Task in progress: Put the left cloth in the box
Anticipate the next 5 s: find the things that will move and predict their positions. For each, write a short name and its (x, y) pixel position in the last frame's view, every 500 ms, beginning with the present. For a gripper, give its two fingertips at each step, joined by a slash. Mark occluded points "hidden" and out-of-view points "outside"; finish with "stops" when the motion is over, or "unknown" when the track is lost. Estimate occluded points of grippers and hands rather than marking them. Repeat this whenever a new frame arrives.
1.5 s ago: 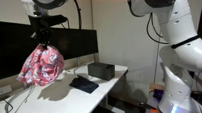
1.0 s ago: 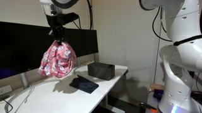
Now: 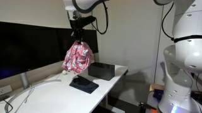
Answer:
pink patterned cloth: (78, 58) (83, 56) (88, 55) (93, 53) (98, 51) (102, 51) (104, 52) (105, 53) (106, 54) (108, 53) (105, 53)
gripper: (81, 43)/(80, 44) (86, 43)/(85, 44) (90, 43)/(89, 44) (96, 40)/(96, 40) (101, 39)/(100, 40) (104, 40)/(103, 40) (106, 41)/(105, 41) (107, 42)/(106, 43) (110, 42)/(109, 43) (110, 43)/(110, 43) (107, 43)/(106, 43)

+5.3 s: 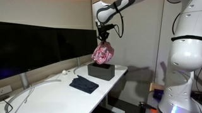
pink patterned cloth: (103, 53) (102, 53) (102, 54) (101, 54) (102, 54) (103, 55) (103, 55) (104, 60) (104, 67) stops
gripper: (105, 43)/(104, 43) (104, 43)/(104, 43) (104, 43)/(103, 43) (103, 44)/(103, 44) (104, 43)/(103, 44) (105, 44)/(105, 44) (105, 44)/(105, 45) (105, 45)/(104, 45) (107, 43)/(102, 45) stops

